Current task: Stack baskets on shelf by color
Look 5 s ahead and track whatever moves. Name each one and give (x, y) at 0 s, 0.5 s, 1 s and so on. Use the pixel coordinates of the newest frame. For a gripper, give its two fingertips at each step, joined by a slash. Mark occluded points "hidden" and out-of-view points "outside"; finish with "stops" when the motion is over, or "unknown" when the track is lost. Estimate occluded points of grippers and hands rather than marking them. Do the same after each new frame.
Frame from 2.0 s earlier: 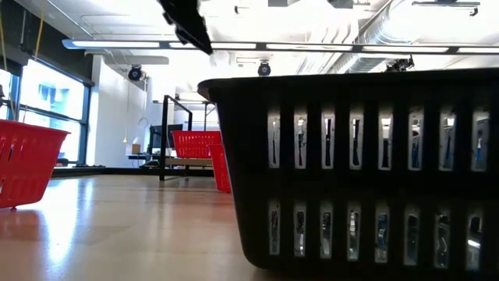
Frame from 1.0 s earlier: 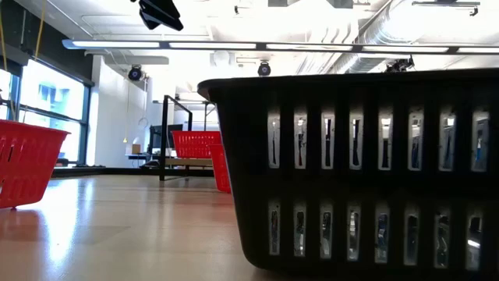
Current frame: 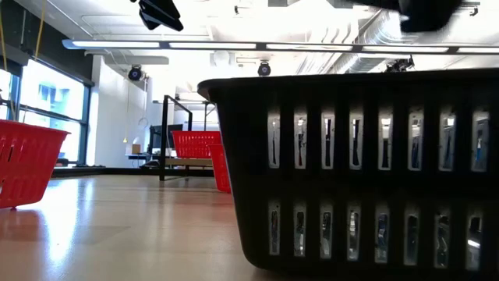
black plastic basket: (362, 173) (363, 161) (362, 124) (337, 59) (313, 27) (310, 46) (310, 89) (309, 109) (312, 126) (314, 131) (317, 142)
robot's left gripper: (181, 28)/(179, 19) (182, 29)/(179, 20) (182, 30)/(179, 21) (182, 30)/(179, 21) (182, 30)/(179, 21) (182, 30)/(180, 21) (183, 29)/(180, 21) (183, 29)/(180, 21) (185, 31)/(183, 23) (204, 24)/(203, 15) (212, 47)/(212, 40)
robot's right gripper: outside/(442, 18) outside/(489, 180) outside outside outside (339, 47)/(339, 47) (331, 90)/(331, 90) (328, 108)/(328, 108) (333, 122)/(333, 122) (332, 124)/(332, 123) (331, 116)/(328, 114)

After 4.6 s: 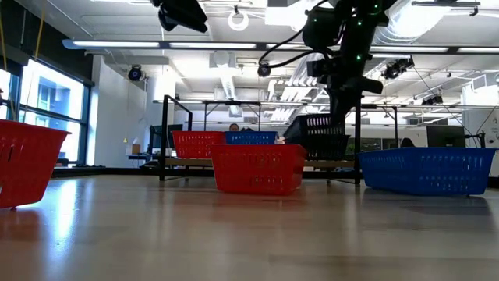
black plastic basket: (314, 131) (317, 145) stops
red plastic basket: (257, 169) (257, 169) (257, 169) (257, 169) (257, 169) (257, 169) (259, 162) (242, 114) (223, 76) (209, 84) (204, 108)
robot's left gripper: (206, 29)/(205, 21) (213, 51)/(213, 44) (219, 69)/(213, 62) (235, 96)/(226, 92) (243, 124)/(234, 123) (243, 156)/(235, 157) (237, 151)/(236, 151) (223, 93)/(223, 93) (202, 50)/(201, 50) (195, 75)/(195, 75) (195, 94)/(195, 94)
robot's right gripper: (333, 124)/(332, 123) (327, 109)/(325, 108) (315, 84)/(318, 85) (311, 75)/(316, 77) (311, 75)/(316, 77) (315, 77)/(320, 78) (316, 77)/(321, 79) (318, 78)/(323, 79) (320, 79)/(325, 80) stops

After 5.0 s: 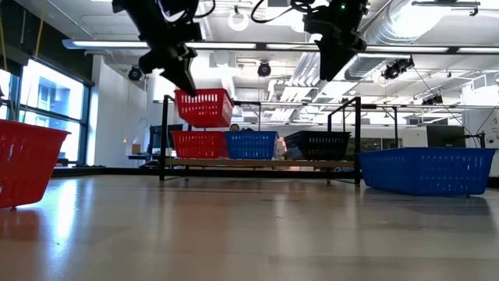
red plastic basket: (204, 108) (205, 117) (206, 127) (206, 133) (205, 137) (204, 141) stops
robot's left gripper: (195, 94)/(195, 94) (197, 109)/(197, 109) (199, 119)/(199, 119) (201, 117)/(200, 118) (204, 97)/(203, 98) (203, 80)/(202, 79) (204, 70)/(202, 69) (204, 70)/(202, 69) (201, 69)/(198, 68) stops
robot's right gripper: (322, 80)/(327, 80) (322, 80)/(327, 80) (322, 80)/(327, 80) (328, 80)/(333, 82) (351, 67)/(352, 71) (400, 70)/(397, 73) (477, 68)/(467, 79) outside outside outside outside

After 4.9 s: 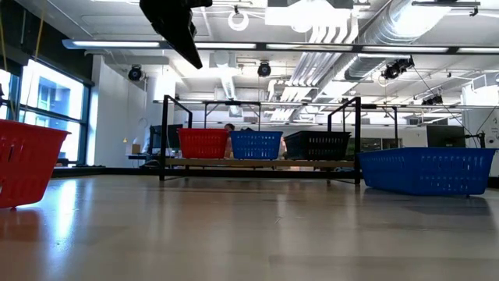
blue plastic basket: hidden hidden hidden hidden (401, 66) (307, 52) (265, 58) (261, 84) (264, 109) (268, 116) (271, 128)
blue plastic basket: (256, 145) (256, 145) (256, 145) (256, 145) (256, 145) (256, 145) (256, 145) (256, 145) (256, 145) (259, 145) (270, 146)
robot's left gripper: (200, 67)/(198, 64) (200, 67)/(198, 64) (199, 68)/(197, 65) (197, 70)/(196, 70) (185, 77)/(183, 78) (173, 81)/(170, 82) (169, 85)/(168, 85) (167, 88)/(169, 87) stops
robot's right gripper: outside outside outside outside outside (297, 19)/(297, 19) (280, 55)/(280, 55) (268, 89)/(268, 89) (273, 112)/(273, 112) (277, 117)/(277, 117) (280, 127)/(280, 127)

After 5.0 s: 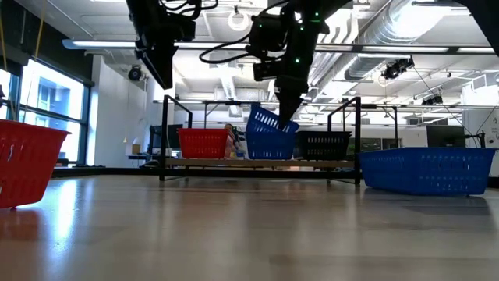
blue plastic basket: (271, 128) (272, 128) (268, 137) (268, 142) stops
red plastic basket: (29, 163) (29, 163) (29, 163) (29, 163) (29, 163) (29, 163) (29, 163) (29, 163) (31, 163) (42, 156) (78, 94)
robot's left gripper: (166, 89)/(170, 88) (166, 89)/(170, 88) (166, 89)/(170, 88) (167, 88)/(170, 86) (155, 68)/(149, 57) (70, 38)/(39, 11) outside outside outside outside outside
robot's right gripper: (280, 127)/(280, 127) (281, 126)/(281, 126) (277, 126)/(277, 125) (270, 113)/(271, 113) (275, 93)/(277, 94) (276, 86)/(280, 88) (289, 83)/(293, 86) (297, 81)/(301, 84) (304, 83)/(307, 85) (316, 84)/(319, 86) (321, 85)/(324, 86)

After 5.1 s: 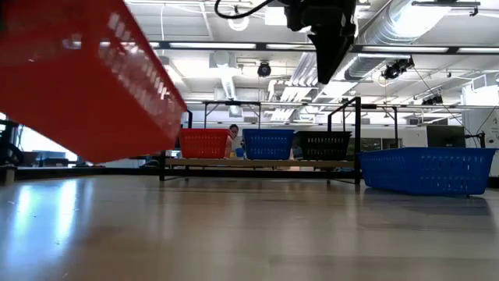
red plastic basket: (86, 80) (169, 75) (194, 83) (203, 98) (203, 116) (202, 121) (204, 123) (204, 131) (203, 140) stops
robot's left gripper: outside (129, 61)/(129, 61) (184, 75)/(184, 75) (190, 90)/(190, 90) (191, 109)/(191, 109) (189, 116)/(189, 116) (193, 115)/(192, 115) (194, 114)/(192, 116) (191, 109)/(190, 111) (195, 85)/(196, 85) (197, 83)/(198, 82)
robot's right gripper: (321, 82)/(324, 83) (325, 64)/(329, 65) (327, 69)/(332, 70) (326, 72)/(331, 72) (324, 71)/(329, 72) (324, 71)/(329, 72) (328, 66)/(334, 68) (340, 60)/(347, 63) (362, 62)/(368, 63) (367, 50)/(372, 51) (390, 86)/(394, 88)

